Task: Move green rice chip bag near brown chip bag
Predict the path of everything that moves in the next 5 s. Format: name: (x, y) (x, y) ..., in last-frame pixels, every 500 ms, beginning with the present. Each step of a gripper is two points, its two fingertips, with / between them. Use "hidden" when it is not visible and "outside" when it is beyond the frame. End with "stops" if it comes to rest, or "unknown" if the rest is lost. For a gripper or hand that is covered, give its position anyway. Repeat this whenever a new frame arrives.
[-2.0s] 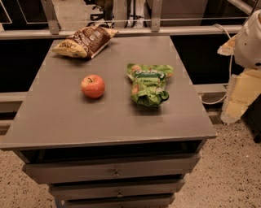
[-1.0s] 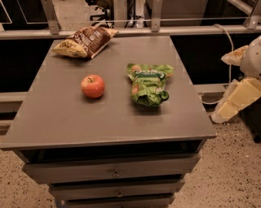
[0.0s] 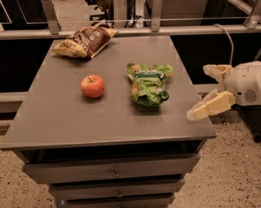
green rice chip bag: (149, 84) (149, 84) (149, 84) (149, 84) (149, 84) (149, 84) (149, 84) (147, 84) (146, 84) (152, 80) (155, 70)
robot gripper: (189, 117)/(205, 69) (185, 116)/(202, 68) (178, 114)/(198, 69) (168, 114)/(189, 72) (161, 117)/(180, 76) (155, 117)/(176, 75) (151, 117)/(172, 74) (146, 107)/(159, 81) (144, 102)/(154, 85) (150, 97)/(159, 83) (152, 84)/(160, 73)

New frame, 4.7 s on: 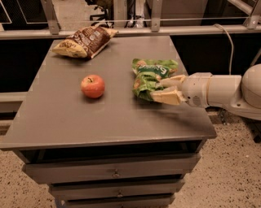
green rice chip bag: (153, 79) (155, 65) (151, 57) (145, 51) (139, 46) (131, 45) (128, 46) (125, 47) (123, 48) (120, 48) (116, 49)
robot gripper: (151, 95)/(161, 82) (152, 79)/(160, 68) (147, 69)/(155, 59) (140, 62)/(148, 53) (133, 54)/(140, 46) (125, 53)/(132, 45) (119, 52)/(126, 44) (116, 52)/(123, 44) (114, 52)/(122, 44) (110, 52)/(119, 44) (103, 52)/(117, 41)

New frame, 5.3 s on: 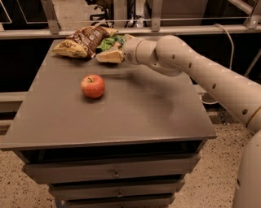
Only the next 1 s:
robot gripper: (97, 58)/(126, 37) (108, 62)/(144, 37) (128, 63)/(168, 39)

